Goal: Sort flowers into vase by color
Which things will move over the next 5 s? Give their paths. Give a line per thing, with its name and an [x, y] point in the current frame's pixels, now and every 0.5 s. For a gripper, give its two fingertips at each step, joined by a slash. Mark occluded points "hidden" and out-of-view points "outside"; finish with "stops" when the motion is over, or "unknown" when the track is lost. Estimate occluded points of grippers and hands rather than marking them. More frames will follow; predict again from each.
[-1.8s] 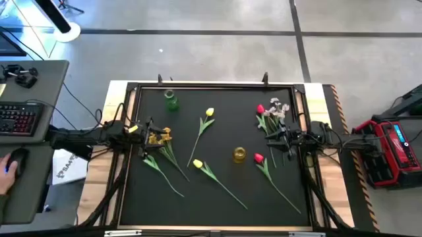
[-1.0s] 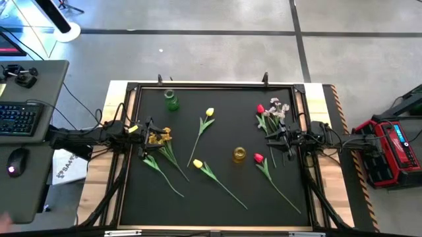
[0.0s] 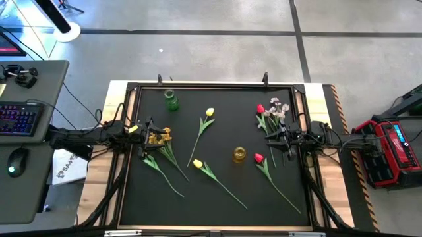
pale pink flower bunch: [278, 125] [278, 125] [278, 125] [278, 125] [278, 125] [278, 125] [278, 125] [277, 125] [273, 118] [263, 100] [254, 110]
right gripper: [265, 138]/[266, 145] [269, 133]/[270, 141] [272, 129]/[273, 137] [274, 126]/[276, 134] [269, 125]/[268, 136] [267, 126]/[265, 139] [275, 130]/[272, 142] [278, 134]/[275, 140] [274, 130]/[273, 133] [265, 119]/[264, 121] [253, 126]/[252, 128]

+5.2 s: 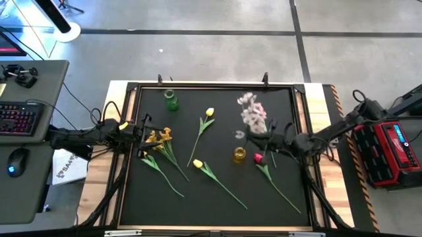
pale pink flower bunch: [251, 122] [251, 124] [241, 125] [233, 125] stops
left gripper: [165, 130]/[162, 144] [164, 129]/[161, 144] [164, 129]/[161, 144] [164, 129]/[161, 144] [164, 129]/[160, 143] [163, 129]/[160, 143] [165, 127]/[162, 141] [179, 123]/[179, 136] [188, 127]/[187, 140] [183, 119]/[186, 130] [178, 112]/[185, 120]
right gripper: [247, 134]/[247, 136] [246, 136]/[245, 139] [240, 136]/[239, 139] [239, 137]/[238, 145] [243, 139]/[241, 150] [250, 142]/[246, 153] [257, 145]/[250, 156] [258, 143]/[253, 153] [258, 139]/[252, 150] stops

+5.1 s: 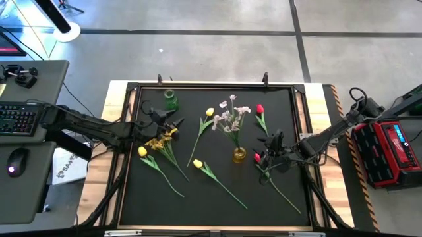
yellow tulip: [218, 181] [218, 181] [218, 181] [218, 181] [218, 181] [222, 175] [262, 167] [249, 166] [231, 187] [246, 150] [240, 145]
left gripper: [177, 110]/[185, 118] [176, 106]/[188, 107] [170, 117]/[184, 117] [170, 130]/[184, 133] [168, 145]/[183, 149] [168, 142]/[183, 147] [173, 140]/[187, 146] [174, 140]/[188, 147] [181, 139]/[192, 151] stops
right gripper: [257, 138]/[252, 149] [257, 138]/[252, 149] [243, 166]/[242, 177] [229, 177]/[228, 187] [216, 178]/[213, 185] [221, 174]/[220, 176] [257, 164]/[255, 166] [247, 162]/[245, 164] [235, 183]/[235, 185] [245, 149]/[244, 151] [239, 143]/[239, 146]

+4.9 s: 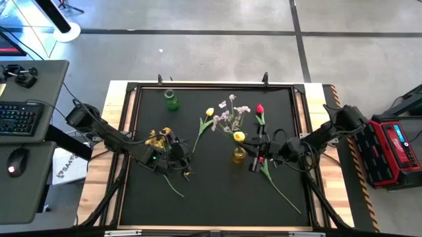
pale pink flower bunch: [232, 124] [232, 124] [233, 124] [233, 124] [233, 124] [233, 124] [230, 128] [223, 134] [219, 139] [218, 144] [216, 138]
yellow tulip: [241, 145] [236, 145] [231, 142] [230, 142] [230, 142] [230, 142] [232, 144] [235, 149] [238, 153] [241, 157] [241, 158]
yellow tulip: [202, 134] [202, 134] [202, 134] [202, 134] [202, 134] [202, 134] [202, 142] [204, 156] [205, 161] [208, 152] [201, 145]
left gripper: [181, 140]/[192, 153] [185, 144]/[191, 157] [187, 144]/[193, 157] [188, 144]/[193, 157] [192, 141]/[195, 150] [196, 138]/[198, 141] [196, 144]/[197, 145] [193, 156]/[193, 158] [193, 161]/[193, 163] [196, 152]/[196, 154] [189, 145]/[190, 147]
right gripper: [240, 143]/[239, 145] [237, 144]/[236, 147] [237, 138]/[234, 146] [249, 136]/[244, 146] [252, 141]/[247, 151] [251, 148]/[248, 156] [251, 158]/[249, 167] [249, 169]/[251, 180] [246, 173]/[249, 186] [241, 168]/[240, 181] [242, 169]/[243, 184]

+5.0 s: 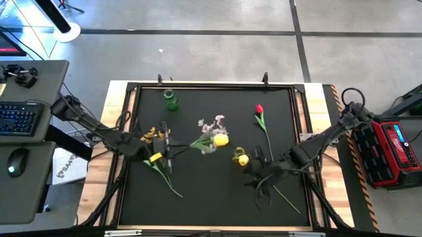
pale pink flower bunch: [216, 138] [221, 134] [226, 124] [231, 123] stops
yellow tulip: [241, 158] [231, 152] [227, 134] [230, 133] stops
yellow tulip: [201, 145] [196, 149] [198, 153] [204, 160] [217, 159] [221, 161] [225, 161] [236, 161] [245, 149] [239, 136] [237, 136]
left gripper: [189, 145]/[190, 147] [184, 149]/[184, 151] [185, 152]/[185, 154] [191, 159]/[191, 161] [208, 160]/[208, 162] [213, 162]/[213, 164] [212, 158]/[212, 165] [208, 145]/[210, 158] [204, 145]/[207, 157] stops
right gripper: [242, 169]/[243, 184] [234, 152]/[233, 163] [229, 143]/[227, 154] [233, 154]/[232, 167] [229, 161]/[226, 174] [222, 160]/[220, 172] [220, 159]/[219, 165] [225, 160]/[224, 162] [240, 149]/[239, 152] [237, 134]/[236, 137] [236, 135]/[235, 138]

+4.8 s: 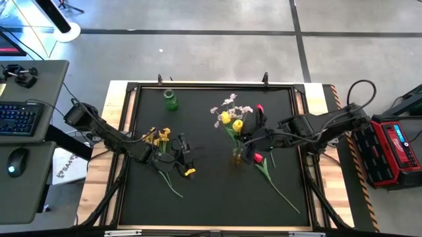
yellow tulip: [237, 137] [237, 136] [234, 134] [224, 138] [224, 142] stops
left gripper: [204, 145]/[207, 157] [204, 145]/[207, 157] [204, 147]/[207, 157] [205, 148]/[207, 157] [206, 149]/[207, 157] [205, 149]/[206, 153] [205, 146]/[206, 148] [193, 138]/[194, 140] [183, 135]/[184, 138] [178, 135]/[181, 142] [179, 136]/[183, 144]
right gripper: [235, 136]/[235, 139] [236, 134]/[235, 137] [233, 132]/[233, 134] [236, 128]/[233, 140] [239, 127]/[236, 142] [243, 160]/[241, 173] [259, 172]/[256, 184] [270, 172]/[264, 182] [269, 171]/[261, 179] [266, 169]/[256, 176] [263, 169]/[260, 172]

